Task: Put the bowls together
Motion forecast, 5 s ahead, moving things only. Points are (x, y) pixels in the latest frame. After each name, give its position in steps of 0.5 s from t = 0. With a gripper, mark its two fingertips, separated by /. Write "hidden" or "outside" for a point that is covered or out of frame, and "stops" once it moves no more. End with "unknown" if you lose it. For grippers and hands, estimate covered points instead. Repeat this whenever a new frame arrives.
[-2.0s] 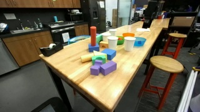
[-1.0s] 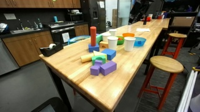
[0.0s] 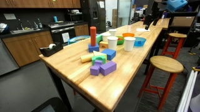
gripper: (153, 26)/(146, 30) (151, 31)/(145, 35) (151, 28)/(146, 34) (155, 25)/(152, 29) (150, 27)/(148, 30) (148, 28)/(145, 31) stops

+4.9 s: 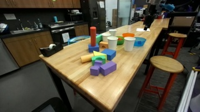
blue bowl: (139, 42) (139, 42) (138, 42) (139, 42) (140, 41) (140, 38) (140, 34) (137, 28) (134, 22) (132, 18) (129, 15)
white paper cup: (129, 44) (125, 44) (123, 44) stops
gripper: (148, 29)/(145, 31) (142, 35)/(138, 38) (139, 41)/(133, 44) (140, 42)/(134, 46) (141, 43)/(138, 46) (139, 42)/(139, 42) (134, 36)/(134, 37) (130, 29)/(129, 29) (125, 22)/(125, 23) (127, 18)/(127, 18) (124, 17)/(124, 17)

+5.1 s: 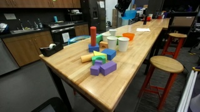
blue bowl: (129, 15) (129, 19) (130, 20) (129, 19) (128, 18) (131, 18) (129, 21) (129, 25) (129, 29) (129, 32) (129, 34)
gripper: (124, 17)/(123, 17) (123, 21)/(123, 21) (125, 23)/(125, 23) (125, 20)/(125, 20) (123, 19)/(123, 19) (126, 20)/(126, 20) (126, 21)/(126, 22) (127, 26)/(127, 26) (128, 31)/(128, 31) (127, 33)/(127, 34) (128, 34)/(128, 34)

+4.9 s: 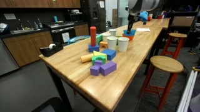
gripper: (128, 34)/(128, 34) (129, 32)/(128, 35) (130, 31)/(128, 36) (132, 33)/(129, 39) (138, 34)/(134, 39) (139, 33)/(134, 39) (137, 39)/(133, 44) (135, 33)/(129, 35) (128, 31)/(121, 30) stops

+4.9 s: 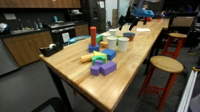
gripper: (129, 31)/(120, 30) (131, 32)/(121, 33) (129, 33)/(119, 34) (128, 36)/(118, 36) (128, 39)/(118, 38) (127, 40)/(118, 40) (125, 41)/(120, 41) stops

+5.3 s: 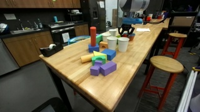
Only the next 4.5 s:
green bowl: (121, 39) (122, 36) (122, 37) (122, 35) (124, 31) (126, 26) (127, 26) (128, 28) (129, 30) (129, 33)
red toy fruit: (125, 36) (125, 34) (126, 35) (126, 32) (127, 28) (130, 23) (132, 23) (132, 25) (133, 27) (133, 29)
gripper: (126, 39)/(121, 39) (128, 36)/(122, 36) (128, 37)/(123, 37) (128, 36)/(123, 36) (128, 29)/(123, 29) (131, 27)/(126, 26) (134, 26)/(128, 25) (133, 28)/(128, 27) (135, 30)/(130, 29) (134, 33)/(130, 32)

